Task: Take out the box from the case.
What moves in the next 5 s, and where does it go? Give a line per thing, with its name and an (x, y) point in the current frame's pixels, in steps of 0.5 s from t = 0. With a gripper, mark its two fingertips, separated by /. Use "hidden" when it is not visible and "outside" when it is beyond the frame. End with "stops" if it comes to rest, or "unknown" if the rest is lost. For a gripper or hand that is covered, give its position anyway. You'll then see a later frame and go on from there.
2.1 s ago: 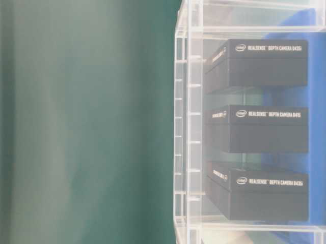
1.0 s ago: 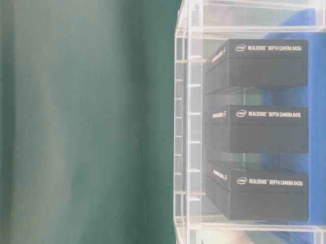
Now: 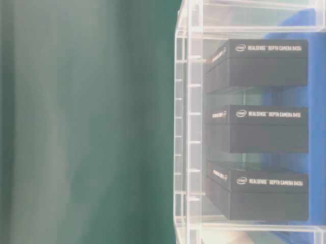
robot's right gripper: outside outside outside outside outside outside outside outside outside (145, 36)/outside (145, 108)/(153, 52)

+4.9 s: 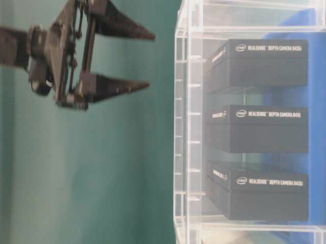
robot's right gripper: (144, 92)/(152, 37) (152, 148)/(162, 92) (155, 161)/(166, 105) (156, 161)/(166, 105) (156, 161)/(166, 105) (156, 162)/(167, 105) (163, 162)/(173, 106) (183, 162)/(190, 106) (204, 158)/(211, 102) (227, 161)/(233, 105) (236, 162)/(241, 105)

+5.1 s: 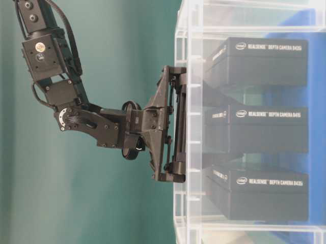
black RealSense D415 box: (257, 129) (257, 127) (256, 127) (223, 128) (185, 125) (145, 121) (124, 119) (120, 119) (119, 122) (106, 118) (90, 111)
robot's right gripper: (236, 161)/(241, 105) (238, 151)/(242, 109) (235, 152)/(240, 111) (204, 152)/(206, 111) (167, 149)/(168, 107) (126, 145)/(128, 103) (102, 142)/(105, 101) (101, 143)/(104, 101) (101, 145)/(104, 102) (88, 163)/(93, 109) (63, 169)/(70, 94)

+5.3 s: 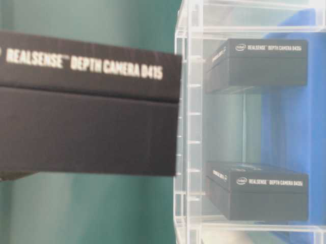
black RealSense D415 box: (79, 107) (166, 111) (229, 114) (261, 113) (292, 113) (307, 115) (310, 118) stops
robot's right gripper: (47, 165)/(56, 75) (80, 158)/(84, 72) (236, 159)/(236, 74) outside outside outside (305, 175)/(313, 60) (168, 194)/(187, 81) (143, 189)/(160, 78) (129, 97)/outside outside

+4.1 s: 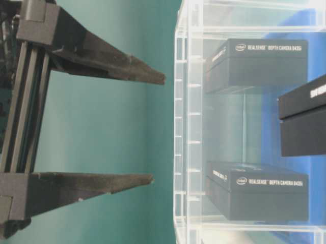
robot's left gripper: outside outside outside outside outside outside outside outside (124, 212)/(112, 159) (124, 210)/(115, 155) (124, 210)/(115, 156)
robot's right gripper: (143, 187)/(159, 77) (129, 59)/outside outside outside outside outside outside outside outside outside outside

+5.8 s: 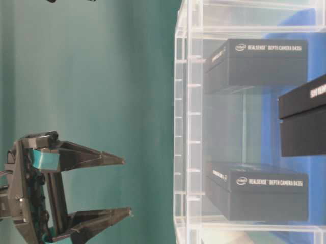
black RealSense D435i box: (257, 191) (257, 191) (257, 191) (257, 191) (257, 191) (257, 191) (257, 191) (252, 191) (224, 190) (197, 188) (175, 187)
robot's left gripper: (127, 210)/(120, 156) (151, 211)/(144, 158) (172, 211)/(166, 159) (200, 212)/(196, 161) (217, 209)/(213, 158) (228, 207)/(224, 156) (230, 207)/(225, 157) (229, 200)/(226, 164) (228, 203)/(225, 167) (198, 203)/(196, 166) (135, 200)/(131, 163)

